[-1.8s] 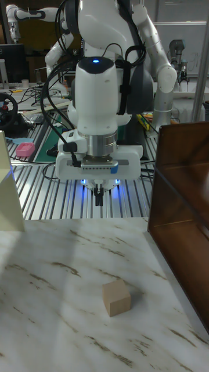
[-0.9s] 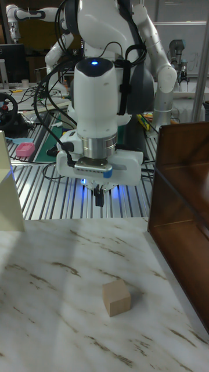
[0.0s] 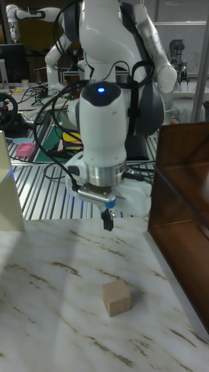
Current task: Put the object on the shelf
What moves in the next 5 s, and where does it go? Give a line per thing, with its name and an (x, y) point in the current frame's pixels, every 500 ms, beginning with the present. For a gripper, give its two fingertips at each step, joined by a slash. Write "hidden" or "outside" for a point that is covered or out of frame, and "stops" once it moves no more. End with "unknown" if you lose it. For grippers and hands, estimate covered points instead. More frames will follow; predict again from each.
robot gripper: (106, 229)/(110, 230) (108, 233)/(112, 234) (110, 237)/(114, 238) (111, 238)/(114, 239) (111, 238)/(114, 240) (117, 247)/(120, 249) (123, 257)/(126, 259) (121, 259)/(127, 265) (119, 262)/(128, 273) (117, 266)/(130, 280) (114, 269)/(131, 288)

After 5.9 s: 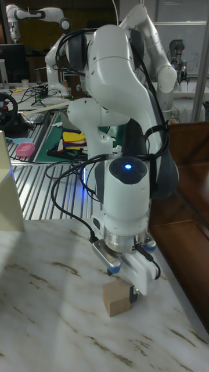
wooden cube: (117, 297) (117, 297) (117, 297) (117, 297) (117, 298) (118, 299) (118, 299) (118, 298) (119, 290) (121, 277) (122, 273)
robot gripper: (110, 275)/(133, 302) (110, 278)/(128, 306) (110, 280)/(125, 309) (110, 281)/(125, 311) (111, 283)/(125, 311) (112, 286)/(124, 308) (112, 286)/(123, 306) (112, 286)/(123, 305) (112, 278)/(126, 297) (112, 265)/(131, 282) (112, 262)/(132, 278)

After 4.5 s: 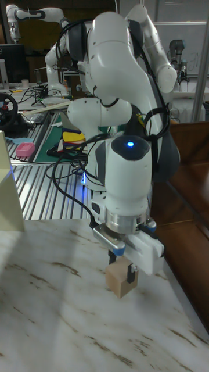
wooden cube: (121, 277) (122, 273) (122, 268) (123, 263) (122, 263) (122, 263) (123, 251) (124, 235) (125, 225) (125, 215) (126, 211)
robot gripper: (112, 265)/(131, 282) (112, 262)/(132, 278) (112, 257)/(133, 272) (112, 252)/(134, 266) (111, 253)/(134, 266) (111, 253)/(134, 267) (112, 240)/(135, 254) (113, 224)/(136, 237) (114, 214)/(137, 226) (114, 204)/(138, 216) (115, 200)/(138, 211)

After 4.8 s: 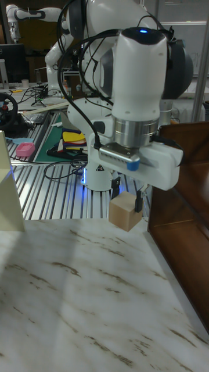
wooden cube: (126, 211) (126, 211) (128, 210) (131, 209) (135, 208) (157, 197) (172, 191) (188, 186) (201, 183) (205, 185) (207, 187)
robot gripper: (115, 199)/(138, 211) (114, 200)/(139, 211) (116, 200)/(141, 210) (119, 199)/(145, 208) (122, 199)/(149, 206) (145, 188)/(173, 195) (161, 182)/(187, 189) (177, 176)/(199, 184) (191, 172)/(208, 181) (197, 174)/(208, 184) (201, 175)/(208, 186)

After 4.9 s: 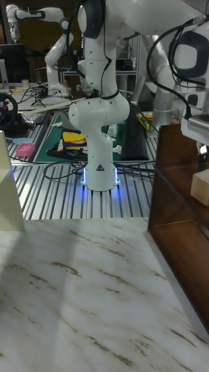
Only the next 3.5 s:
robot gripper: (201, 175)/(208, 186) (201, 175)/(208, 187) (199, 172)/(208, 185) (197, 168)/(208, 183) (191, 164)/(208, 180) (179, 161)/(208, 175) (168, 157)/(207, 170) (151, 163)/(192, 173)

